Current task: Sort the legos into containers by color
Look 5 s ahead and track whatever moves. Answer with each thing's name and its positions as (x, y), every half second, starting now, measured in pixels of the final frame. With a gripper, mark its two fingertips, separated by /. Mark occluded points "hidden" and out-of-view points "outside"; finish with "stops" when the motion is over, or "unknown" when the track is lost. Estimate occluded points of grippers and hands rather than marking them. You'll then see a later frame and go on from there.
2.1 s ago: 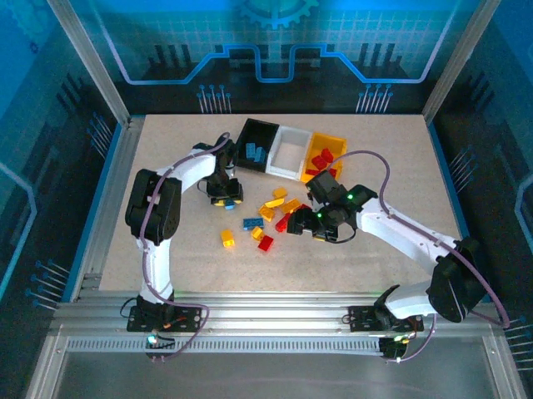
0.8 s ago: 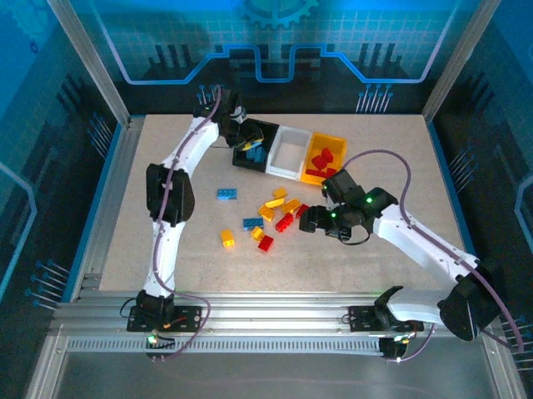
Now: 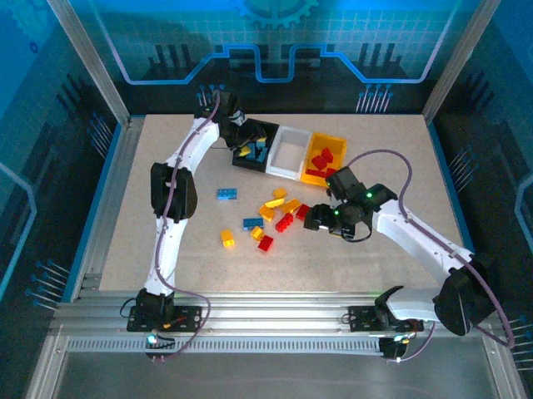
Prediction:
long blue brick: (227, 194) (227, 194) (227, 194) (227, 194) (229, 194) (242, 156) (257, 133) (266, 132) stops
robot's left gripper: (249, 150)/(262, 141) (213, 175)/(240, 171) (212, 191)/(238, 189) (216, 194)/(238, 193) (220, 194)/(236, 192) (235, 165)/(244, 152) (255, 134)/(259, 118) (257, 135)/(261, 116) (257, 136)/(261, 115) (254, 137)/(259, 115) (236, 137)/(247, 116)
robot's right gripper: (309, 226)/(331, 232) (301, 227)/(322, 233) (293, 227)/(314, 231) (295, 227)/(317, 231) (295, 225)/(316, 229) (295, 225)/(317, 229) (297, 223)/(319, 227) (298, 222)/(320, 227) (298, 223)/(320, 227) (296, 224)/(318, 228) (289, 226)/(311, 229)

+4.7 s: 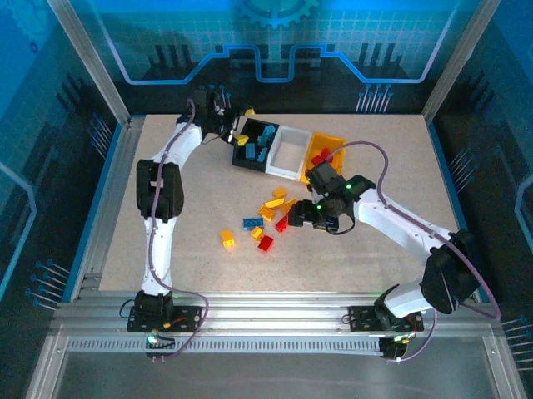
long red brick: (284, 222) (284, 222) (284, 222) (284, 222) (285, 223) (292, 215) (313, 178) (319, 173) (324, 168) stops
robot's left gripper: (247, 136)/(252, 115) (227, 149)/(242, 130) (201, 205)/(223, 191) (193, 227)/(217, 214) (193, 230)/(217, 217) (193, 238)/(221, 226) (205, 240)/(232, 231) (207, 243)/(235, 234) (211, 245)/(236, 240) (214, 241)/(236, 238) (221, 241)/(233, 240)
robot's right gripper: (293, 223)/(315, 227) (288, 228)/(310, 231) (280, 222)/(302, 230) (273, 214)/(292, 221) (280, 224)/(292, 228) (286, 221)/(292, 223) (316, 167)/(321, 171) (319, 158)/(330, 165) (311, 173)/(326, 180) (302, 214)/(318, 219) (301, 215)/(318, 221)

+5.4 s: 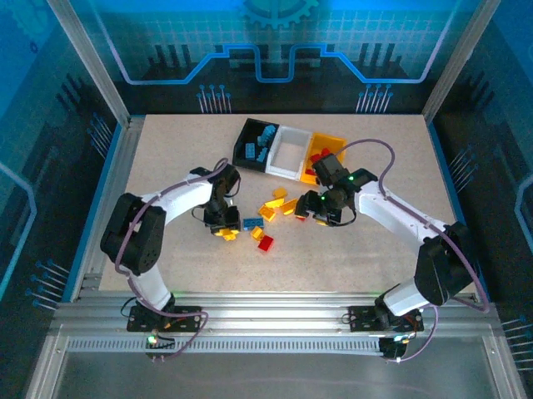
square yellow brick: (228, 234) (247, 188) (275, 149) (288, 139) (294, 153) stops
robot's left gripper: (225, 234)/(234, 232) (244, 189)/(252, 183) (274, 150)/(279, 143) (286, 141)/(291, 133) (285, 149)/(293, 136) (283, 150)/(293, 136) (240, 196)/(258, 185) (220, 234)/(240, 223) (210, 234)/(232, 223) (207, 238)/(229, 226) (207, 239)/(229, 226)
robot's right gripper: (300, 215)/(316, 221) (312, 218)/(327, 225) (318, 225)/(333, 233) (320, 232)/(335, 240) (319, 230)/(334, 238) (322, 228)/(337, 236) (322, 226)/(338, 233) (302, 210)/(319, 214) (296, 212)/(313, 215) (297, 216)/(312, 218) (303, 211)/(317, 214)

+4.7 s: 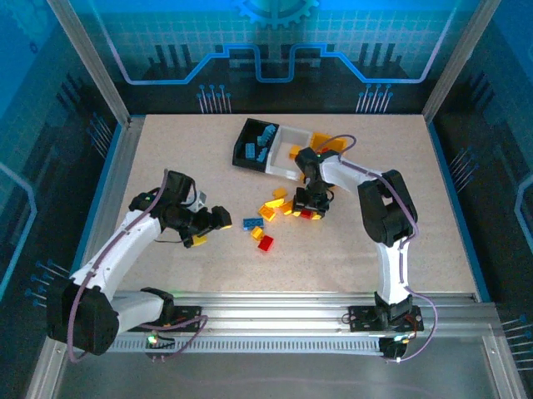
small red brick: (306, 212) (311, 212) (319, 197) (321, 165) stops
small red brick: (266, 244) (266, 244) (266, 244) (266, 244) (266, 244) (266, 244) (266, 244) (269, 246) (278, 235) (310, 177) (322, 158)
robot's left gripper: (207, 239)/(229, 226) (207, 239)/(229, 226) (210, 238)/(232, 225) (224, 249)/(248, 238) (227, 258)/(253, 248) (215, 241)/(240, 229) (206, 252)/(231, 239) (204, 254)/(229, 240) (205, 257)/(230, 243) (209, 257)/(234, 243) (215, 256)/(240, 243)
robot's right gripper: (298, 215)/(312, 217) (306, 211)/(317, 214) (313, 196)/(321, 199) (315, 159)/(327, 164) (304, 197)/(319, 201) (268, 244)/(286, 242) (259, 246)/(278, 245) (261, 246)/(275, 246) (272, 242)/(281, 242) (309, 179)/(316, 182) (317, 149)/(330, 156)

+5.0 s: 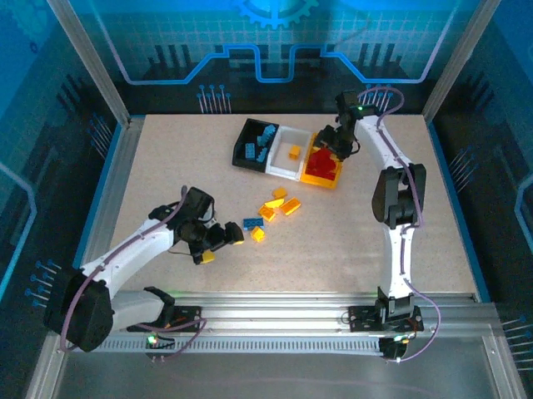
long yellow brick: (291, 206) (291, 206) (291, 206) (292, 206) (302, 207) (301, 204) (292, 165) (293, 156) hidden hidden hidden
robot's right gripper: (316, 149)/(330, 157) (287, 208)/(309, 208) (283, 204)/(306, 206) (283, 207)/(304, 208) (295, 211)/(310, 212) (297, 204)/(304, 204) (288, 165)/(294, 166) (283, 149)/(296, 154) (269, 178)/(291, 179) (264, 200)/(286, 200) (261, 200)/(280, 199)

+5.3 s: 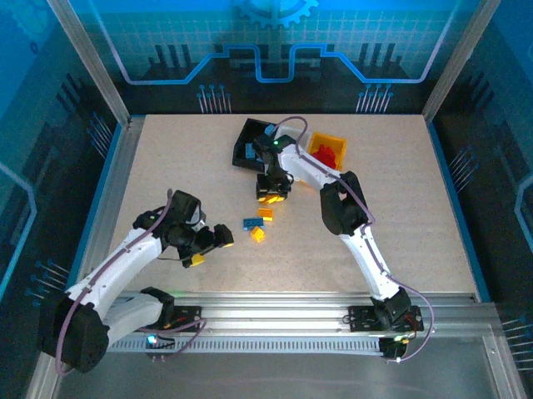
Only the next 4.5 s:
long yellow brick: (272, 198) (272, 196) (281, 176) (296, 145) hidden hidden hidden hidden hidden (291, 165)
rounded yellow brick: hidden hidden (279, 191) (279, 191) (279, 191) (279, 191) (279, 191) (280, 186) (280, 167) (287, 158)
robot's right gripper: (263, 200)/(275, 200) (267, 201)/(272, 201) (280, 175)/(285, 177) (282, 142)/(294, 149) (270, 170)/(292, 172) (269, 192)/(291, 189) (272, 194)/(289, 191) (274, 191)/(284, 190) (272, 165)/(283, 166) (280, 153)/(294, 155)

